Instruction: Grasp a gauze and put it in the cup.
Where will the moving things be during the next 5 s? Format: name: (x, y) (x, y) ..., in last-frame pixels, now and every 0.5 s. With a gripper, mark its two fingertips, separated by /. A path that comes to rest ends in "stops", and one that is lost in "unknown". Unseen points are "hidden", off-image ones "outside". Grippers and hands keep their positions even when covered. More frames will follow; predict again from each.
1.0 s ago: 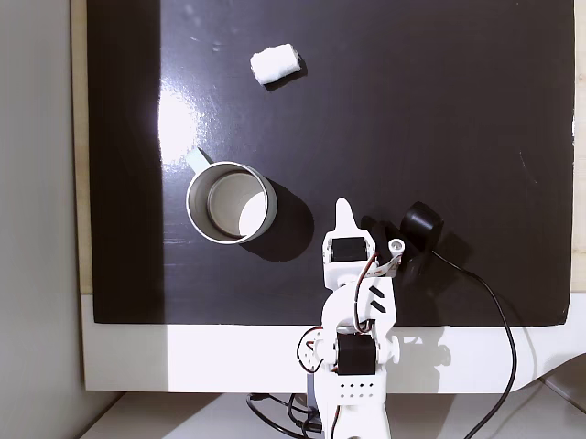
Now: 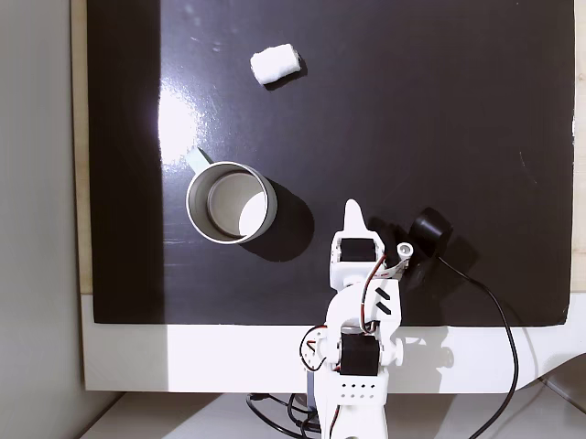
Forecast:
gripper: (354, 201)/(354, 201) (358, 192)/(358, 192) (374, 150)/(379, 129) (341, 115)/(346, 81) (306, 92)/(305, 53) (282, 72)/(278, 31) (268, 86)/(267, 43) (272, 82)/(273, 47) (272, 82)/(272, 74) (269, 83)/(269, 74) (267, 87)/(267, 77)

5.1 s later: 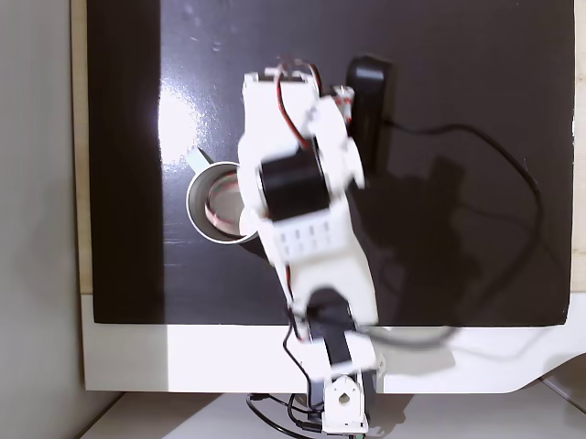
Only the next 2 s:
gripper: (269, 100)/(270, 90) (266, 177)/(265, 167) (238, 202)/(235, 194) (221, 225)/(216, 217) (223, 224)/(200, 186)

